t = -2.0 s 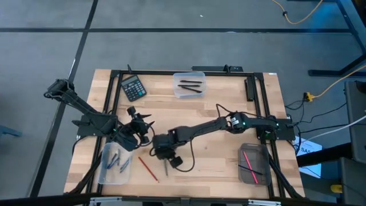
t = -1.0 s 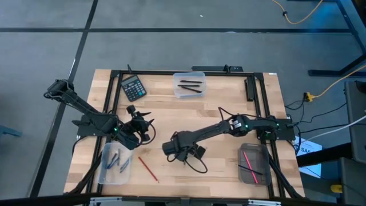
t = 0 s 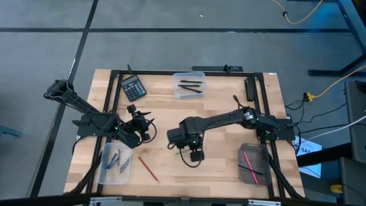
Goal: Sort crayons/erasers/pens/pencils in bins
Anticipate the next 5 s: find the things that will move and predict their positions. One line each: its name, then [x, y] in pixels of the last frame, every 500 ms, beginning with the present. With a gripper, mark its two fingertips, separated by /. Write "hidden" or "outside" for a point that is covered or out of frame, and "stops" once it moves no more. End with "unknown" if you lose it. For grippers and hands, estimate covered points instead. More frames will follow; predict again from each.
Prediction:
green pencil: [189, 151] hidden hidden hidden hidden [188, 151] [188, 151] [188, 151] hidden hidden [188, 141]
robot's left gripper: [151, 113]/[154, 118] [152, 114]/[154, 119] [151, 116]/[153, 121] [150, 115]/[153, 120] [150, 116]/[152, 121] [150, 113]/[153, 118] [151, 113]/[153, 119] [152, 114]/[155, 119] [155, 113]/[158, 118] [173, 120]/[174, 126] [176, 117]/[177, 124]
robot's right gripper: [197, 148]/[197, 148] [193, 147]/[193, 145] [183, 156]/[182, 152] [188, 158]/[187, 154] [182, 148]/[182, 145] [187, 152]/[187, 148] [187, 153]/[187, 150] [189, 152]/[189, 152] [188, 140]/[188, 140] [180, 130]/[180, 129] [192, 129]/[192, 129]

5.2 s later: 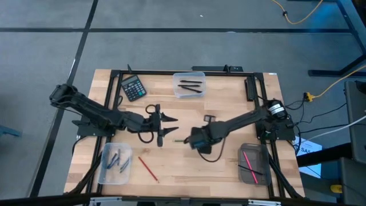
green pencil: [188, 141] [188, 141] [188, 141] [188, 141] [188, 140] [193, 135] [200, 129] [206, 123] hidden hidden hidden
robot's left gripper: [178, 120]/[179, 126] [176, 127]/[177, 133] [174, 139]/[173, 145] [177, 142]/[176, 148] [179, 137]/[177, 142] [182, 126]/[181, 132] [182, 122]/[182, 127] [173, 105]/[173, 112] [171, 101]/[172, 107] [173, 97]/[173, 104] [172, 95]/[173, 101]
robot's right gripper: [203, 133]/[203, 133] [210, 138]/[211, 137] [187, 144]/[188, 139] [195, 143]/[195, 140] [196, 141]/[196, 140] [211, 134]/[211, 134] [209, 130]/[211, 127] [195, 117]/[197, 114] [194, 121]/[195, 119] [196, 121]/[197, 120] [205, 115]/[205, 113]

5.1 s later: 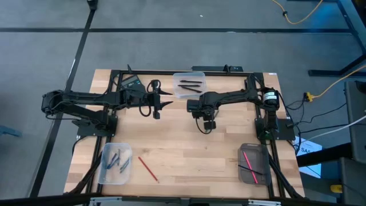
green pencil: hidden [214, 117] [214, 118] [215, 120] hidden hidden hidden hidden [253, 165] stops
robot's left gripper: [172, 95]/[173, 101] [174, 96]/[174, 102] [175, 97]/[175, 104] [175, 97]/[175, 103] [173, 99]/[174, 105] [175, 104]/[175, 110] [175, 106]/[175, 112] [174, 102]/[174, 108] [162, 110]/[162, 116] [148, 144]/[146, 150] [146, 162]/[144, 168]
robot's right gripper: [207, 117]/[207, 114] [218, 123]/[217, 120] [217, 124]/[217, 123] [219, 123]/[219, 122] [250, 153]/[250, 153] [254, 168]/[254, 167] [238, 173]/[238, 172] [227, 151]/[227, 151] [178, 152]/[178, 151] [161, 153]/[160, 151] [154, 158]/[153, 156]

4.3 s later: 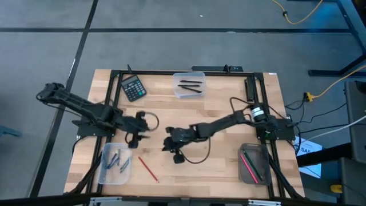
red pencil: [149, 169] [149, 169] [149, 168] [154, 162] [160, 148] [159, 134] [164, 122] [170, 118] [172, 117] [173, 118] [176, 121]
clear plastic bin with blue pens: [116, 164] [116, 164] [116, 165] [119, 168] [126, 169] stops
robot's left gripper: [152, 130]/[151, 136] [147, 157]/[145, 163] [149, 162]/[147, 167] [150, 161]/[150, 161] [158, 147]/[158, 148] [159, 136]/[159, 136] [161, 126]/[161, 126] [171, 119]/[171, 119] [172, 120]/[172, 120] [171, 120]/[171, 120] [173, 123]/[173, 124]
robot's right gripper: [163, 152]/[163, 151] [154, 160]/[154, 158] [154, 160]/[153, 158] [148, 149]/[147, 147] [156, 150]/[154, 149] [160, 129]/[159, 129] [182, 110]/[182, 109] [174, 117]/[173, 113] [173, 119]/[171, 112] [178, 121]/[176, 114] [172, 128]/[171, 122]

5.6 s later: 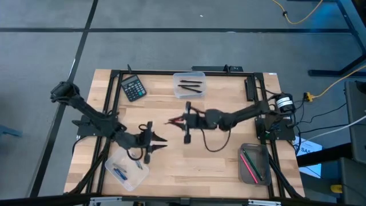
red pencil: [178, 120] [202, 134] [227, 148] [253, 169] [253, 165] stops
clear plastic bin with blue pens: [127, 168] [127, 168] [126, 168] [120, 164] [121, 160] stops
robot's left gripper: [168, 141]/[167, 145] [167, 156]/[167, 161] [166, 163]/[166, 167] [154, 175]/[153, 180] [151, 173]/[149, 178] [161, 164]/[160, 169] [167, 133]/[166, 138] [166, 118]/[166, 123] [152, 117]/[152, 119] [146, 116]/[146, 116] [142, 115]/[142, 115]
robot's right gripper: [168, 125]/[169, 124] [182, 136]/[182, 135] [221, 147]/[221, 146] [246, 166]/[246, 165] [248, 166]/[250, 162] [212, 158]/[212, 150] [181, 158]/[178, 153] [183, 129]/[181, 127] [205, 121]/[205, 121] [221, 116]/[221, 116] [230, 118]/[229, 118]

